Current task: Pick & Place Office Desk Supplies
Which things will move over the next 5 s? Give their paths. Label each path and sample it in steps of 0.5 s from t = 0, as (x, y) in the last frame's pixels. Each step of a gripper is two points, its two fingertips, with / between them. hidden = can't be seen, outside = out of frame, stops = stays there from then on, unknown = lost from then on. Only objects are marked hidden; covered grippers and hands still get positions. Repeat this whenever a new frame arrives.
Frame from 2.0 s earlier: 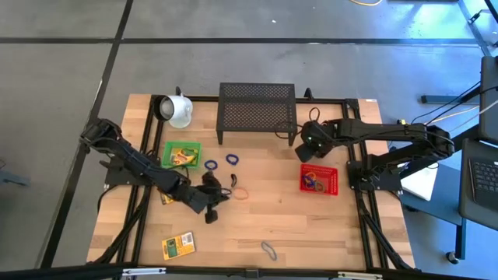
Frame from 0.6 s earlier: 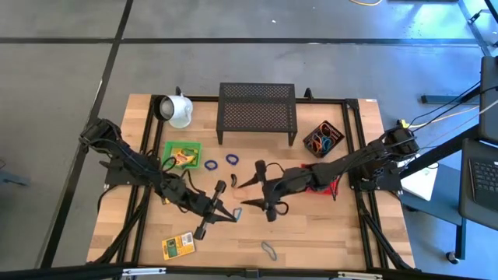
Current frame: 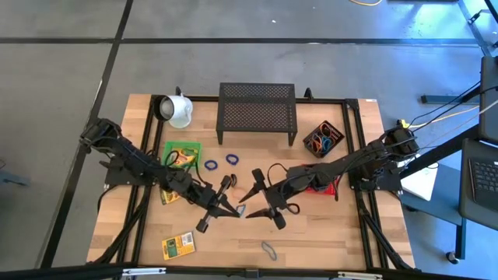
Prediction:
light blue hair tie: (240, 210) (243, 206) (246, 208) (245, 210) (250, 196) hidden hidden hidden hidden hidden hidden
robot's left gripper: (241, 216)/(240, 216) (243, 210)/(243, 210) (243, 210)/(243, 210) (244, 209)/(242, 213) (246, 201)/(244, 210) (246, 187)/(246, 196) stops
robot's right gripper: (245, 218)/(239, 203) (245, 217)/(239, 203) (242, 211)/(241, 209) (242, 210)/(242, 210) (245, 197)/(245, 197) (281, 164)/(281, 164) (310, 140)/(310, 139) (321, 129)/(321, 129) (319, 138)/(319, 138) (316, 139)/(318, 138) (313, 140)/(320, 137)

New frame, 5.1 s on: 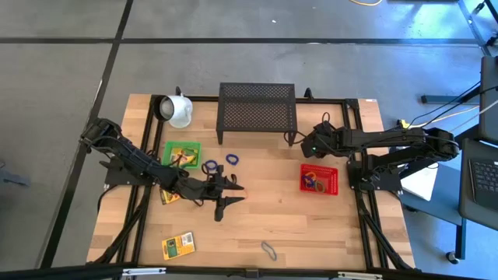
robot's left gripper: (244, 189)/(245, 198) (239, 191)/(239, 200) (242, 195)/(242, 202) (240, 198)/(241, 203) (241, 198)/(241, 199) (251, 199)/(251, 199) (250, 193)/(250, 193) stops
robot's right gripper: (313, 140)/(321, 137) (309, 136)/(317, 133) (287, 133)/(295, 130) (277, 140)/(284, 137) (275, 139)/(282, 135) (274, 141)/(280, 137) (256, 166)/(259, 158) (245, 188)/(243, 179) (249, 201)/(245, 192) (253, 206)/(248, 198) (252, 209)/(247, 200)

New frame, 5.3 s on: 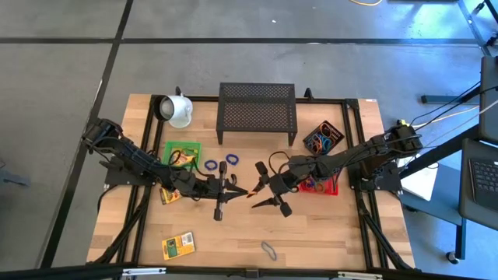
orange hair tie: (251, 194) (251, 194) (253, 189) (255, 181) hidden hidden hidden (318, 145) stops
robot's left gripper: (248, 192)/(248, 192) (248, 192)/(248, 192) (248, 189)/(248, 196) (245, 186)/(246, 195) (245, 186)/(246, 195) (244, 188)/(245, 197) (244, 188)/(245, 197) (230, 179)/(233, 187) (229, 176)/(234, 184) (235, 178)/(241, 187) (235, 181)/(238, 190)
robot's right gripper: (251, 207)/(246, 198) (249, 203)/(248, 202) (246, 196)/(246, 196) (264, 169)/(264, 169) (303, 132)/(303, 132) (317, 140)/(317, 140) (315, 141)/(320, 139) (311, 134)/(320, 130) (302, 127)/(311, 124) (297, 130)/(306, 126) (297, 130)/(305, 125)

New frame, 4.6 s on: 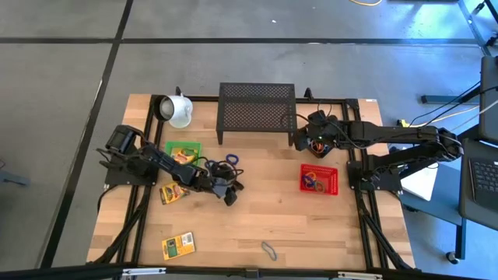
dark brown hair tie: hidden (237, 183) (244, 185) (251, 188) (249, 189) (247, 190) (247, 188) (247, 188) (247, 187) stops
robot's left gripper: (235, 178)/(241, 188) (236, 184)/(238, 190) (239, 191)/(239, 191) (247, 186)/(247, 186) (244, 187)/(244, 188) (243, 189)/(243, 189) (242, 183)/(242, 184) stops
robot's right gripper: (297, 130)/(305, 126) (297, 129)/(305, 125) (290, 131)/(298, 126) (263, 157)/(268, 148) (249, 198)/(247, 185) (245, 189)/(244, 176) (246, 193)/(244, 179) (246, 192)/(244, 179) (246, 192)/(244, 179) (245, 188)/(244, 175) (245, 184)/(244, 182)

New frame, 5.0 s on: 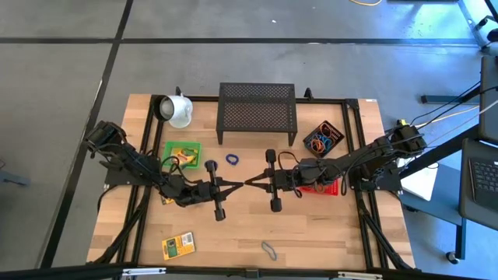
dark brown hair tie: (246, 184) (243, 171) hidden hidden hidden hidden hidden hidden hidden hidden hidden
robot's left gripper: (243, 184)/(243, 185) (243, 180)/(244, 189) (240, 184)/(242, 195) (240, 185)/(242, 195) (239, 185)/(242, 195) (239, 185)/(242, 195) (237, 182)/(240, 192) (218, 171)/(223, 178) (215, 163)/(221, 170) (211, 169)/(216, 175) (213, 176)/(214, 177)
robot's right gripper: (245, 184)/(244, 182) (244, 179)/(244, 178) (268, 146)/(268, 146) (311, 135)/(311, 135) (322, 142)/(323, 142) (320, 143)/(325, 141) (318, 140)/(329, 136) (315, 139)/(324, 136) (312, 139)/(322, 135) stops

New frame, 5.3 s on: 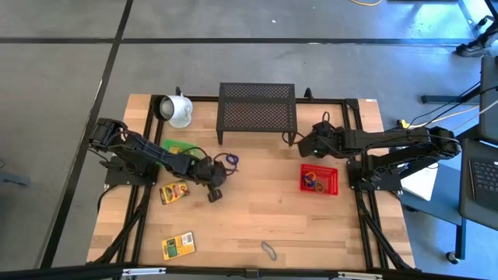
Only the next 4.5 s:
dark blue hair tie: (232, 170) (243, 196) (247, 206) (248, 207) (248, 207) (248, 205) (246, 196) hidden hidden hidden
robot's left gripper: (222, 182)/(222, 183) (247, 203)/(247, 204) (246, 210)/(245, 212) (246, 210)/(245, 212) (246, 210)/(246, 211) (247, 207)/(246, 209) (249, 198)/(248, 205) (243, 177)/(246, 186) (239, 177)/(242, 185) (239, 176)/(242, 184)
robot's right gripper: (307, 139)/(317, 135) (279, 141)/(286, 134) (254, 202)/(251, 189) (251, 214)/(246, 201) (254, 218)/(247, 205) (248, 206)/(248, 204) (245, 197)/(245, 196) (253, 173)/(253, 172) (285, 166)/(286, 165) (313, 181)/(314, 180)

